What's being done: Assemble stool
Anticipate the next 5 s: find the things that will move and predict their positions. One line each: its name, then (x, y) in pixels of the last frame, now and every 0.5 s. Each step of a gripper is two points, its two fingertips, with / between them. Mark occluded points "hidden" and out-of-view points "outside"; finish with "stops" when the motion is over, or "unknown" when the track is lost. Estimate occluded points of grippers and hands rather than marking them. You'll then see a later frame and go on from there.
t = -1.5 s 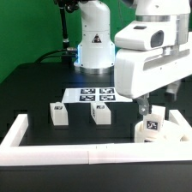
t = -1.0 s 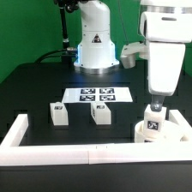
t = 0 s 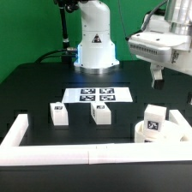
robot gripper: (190, 104)/(158, 89) (190, 108)/(159, 93) (190, 111)/(159, 97) (190, 112)/(157, 101) (190, 112)/(153, 103) (190, 109)/(157, 96) (190, 110)/(155, 104) (190, 109)/(157, 108) (190, 107)/(159, 108) (190, 104)/(166, 107) (190, 96)/(184, 101)

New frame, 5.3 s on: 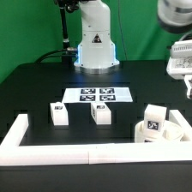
robot gripper: (190, 92)/(190, 99) (190, 90)/(190, 97) (190, 88)/(183, 95) (190, 76)/(176, 80) (190, 76)/(162, 75) (188, 74)/(161, 73) (186, 67)/(160, 66) (185, 65)/(157, 65) (176, 64)/(146, 63) (170, 73)/(139, 66) (154, 75)/(125, 64)

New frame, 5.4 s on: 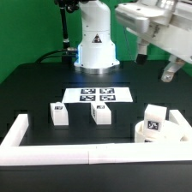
robot gripper: (165, 82)/(140, 64) (166, 87)/(140, 67) (166, 91)/(139, 69) (160, 97)/(136, 72) (148, 104)/(128, 75) (140, 103)/(122, 74) (134, 100)/(119, 72) (133, 101)/(117, 74) (132, 102)/(110, 77) (148, 100)/(117, 78) (140, 102)/(109, 81)

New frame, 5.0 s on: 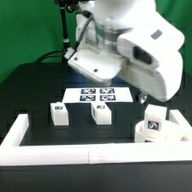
white stool leg: (154, 123) (154, 123) (154, 123) (154, 123) (154, 123) (154, 123) (154, 123) (154, 123) (152, 123) (150, 123) (152, 120)
robot gripper: (140, 102)/(109, 81) (133, 107)/(102, 85) (138, 111)/(108, 91) (156, 110)/(124, 92) (175, 110)/(140, 93) (168, 119)/(133, 103) (172, 119)/(133, 107) (173, 123)/(130, 116) (166, 122)/(139, 118) (160, 124)/(140, 116) (157, 124)/(147, 112)

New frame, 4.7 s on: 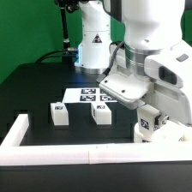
white stool leg: (149, 122) (154, 119) (155, 119) (162, 120) (165, 120) (166, 121) (166, 120) (162, 119) (156, 117) (147, 113) (138, 108)
round white stool seat: (158, 135) (158, 130) (158, 128) (157, 124) (158, 122) (161, 122) (166, 121) (166, 120) (162, 119) (154, 117) (142, 115)
robot gripper: (158, 125)/(140, 115) (157, 124)/(151, 110) (152, 124)/(157, 110) (155, 128)/(170, 113) (155, 124)/(177, 116) (154, 122)/(179, 119) (155, 118)/(173, 122) (153, 113)/(164, 122) (149, 111)/(155, 121) (142, 107)/(145, 118) (134, 103)/(136, 114)

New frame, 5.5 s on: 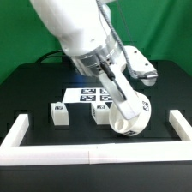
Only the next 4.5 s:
white stool leg: (129, 104) (125, 99) (128, 98) (141, 101) (150, 104) (160, 107) (161, 108) stops
round white stool seat: (130, 113) (128, 111) (131, 110) (142, 111) (144, 117) (146, 122) stops
robot gripper: (127, 98)/(128, 110) (121, 94)/(123, 106) (123, 92)/(125, 105) (136, 95)/(138, 107) (134, 91)/(140, 110) (133, 88)/(141, 113) (136, 83)/(151, 107) (141, 77)/(162, 97) (140, 72)/(175, 82) (139, 76)/(179, 76)

